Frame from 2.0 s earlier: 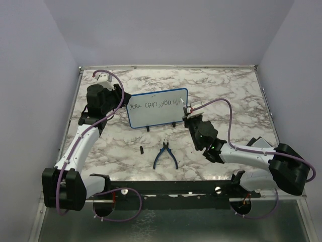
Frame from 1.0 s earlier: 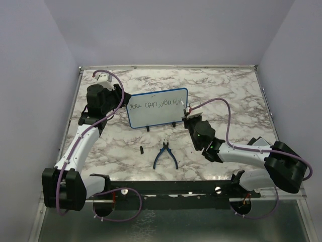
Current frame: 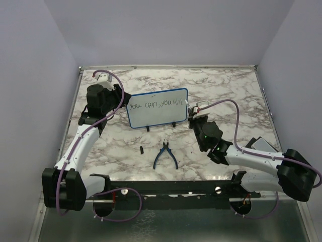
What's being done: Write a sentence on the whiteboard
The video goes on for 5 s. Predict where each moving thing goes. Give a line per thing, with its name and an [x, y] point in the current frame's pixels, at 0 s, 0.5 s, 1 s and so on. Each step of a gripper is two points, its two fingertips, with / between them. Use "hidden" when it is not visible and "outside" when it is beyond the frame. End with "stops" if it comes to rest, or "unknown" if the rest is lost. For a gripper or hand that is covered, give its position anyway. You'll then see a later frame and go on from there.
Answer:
robot's left gripper: [126, 95]/[131, 95] [126, 95]/[131, 95] [125, 95]/[130, 95] [125, 95]/[130, 95] [125, 95]/[130, 95] [125, 95]/[130, 95] [125, 95]/[130, 95] [125, 95]/[130, 95] [125, 95]/[130, 95] [124, 95]/[132, 95] [113, 96]/[129, 94]

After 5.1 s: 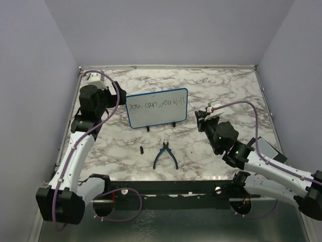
white marker pen: [197, 111] hidden hidden hidden hidden hidden hidden hidden [187, 141] [185, 148] [184, 149]
black marker cap: [142, 150] [142, 150] [142, 150] hidden hidden hidden hidden hidden [169, 149] [170, 155] [171, 155]
robot's left gripper: [107, 93]/[125, 91] [103, 111]/[119, 107] [129, 138]/[143, 135] [139, 151]/[148, 150] [141, 150]/[147, 149] [142, 150]/[144, 150] [146, 143]/[147, 143] [159, 139]/[160, 139] [167, 152]/[167, 152] [169, 156]/[169, 156] [170, 157]/[170, 158]
robot's right gripper: [197, 110]/[198, 110] [202, 121]/[203, 121] [202, 127]/[203, 127] [200, 128]/[201, 128] [200, 128]/[201, 127] [200, 127]/[201, 127] [197, 131]/[198, 131] [194, 128]/[194, 128] [190, 139]/[191, 138] [190, 144]/[191, 144] [190, 144]/[190, 144]

